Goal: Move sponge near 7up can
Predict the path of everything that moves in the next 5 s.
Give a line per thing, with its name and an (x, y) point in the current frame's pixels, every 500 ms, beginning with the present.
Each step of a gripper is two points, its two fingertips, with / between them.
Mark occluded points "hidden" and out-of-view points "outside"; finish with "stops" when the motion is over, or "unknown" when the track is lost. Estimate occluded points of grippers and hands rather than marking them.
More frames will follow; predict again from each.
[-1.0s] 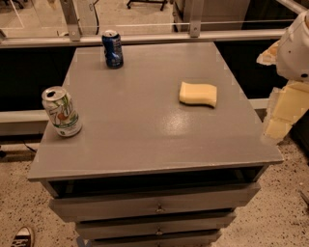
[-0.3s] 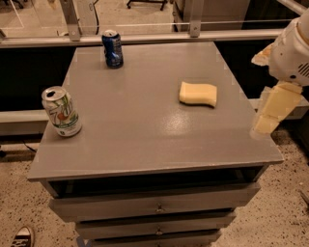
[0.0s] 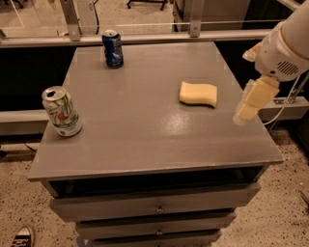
yellow sponge: (198, 95) (198, 95) (198, 95) (197, 93) (195, 89) (190, 85) (180, 84) (169, 82) (147, 91) (128, 100) (113, 107)
robot gripper: (238, 122)/(244, 56) (219, 106)/(234, 55) (208, 102)/(224, 65) (202, 100)/(215, 73) (200, 94)/(207, 76) (195, 90)/(199, 77) (185, 89)/(189, 75) (175, 87)/(179, 73) (153, 96)/(156, 81) (133, 106)/(137, 89) (117, 113)/(122, 96)

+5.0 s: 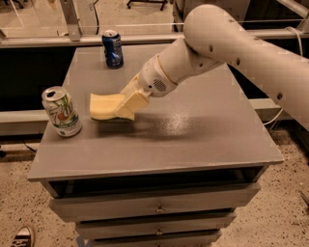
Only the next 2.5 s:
yellow sponge: (113, 107) (104, 112) (101, 117) (101, 121) stops
robot gripper: (117, 113)/(122, 96) (109, 119)/(114, 100) (105, 126)/(112, 97) (105, 134)/(114, 89) (122, 125)/(132, 76) (138, 113)/(147, 66)

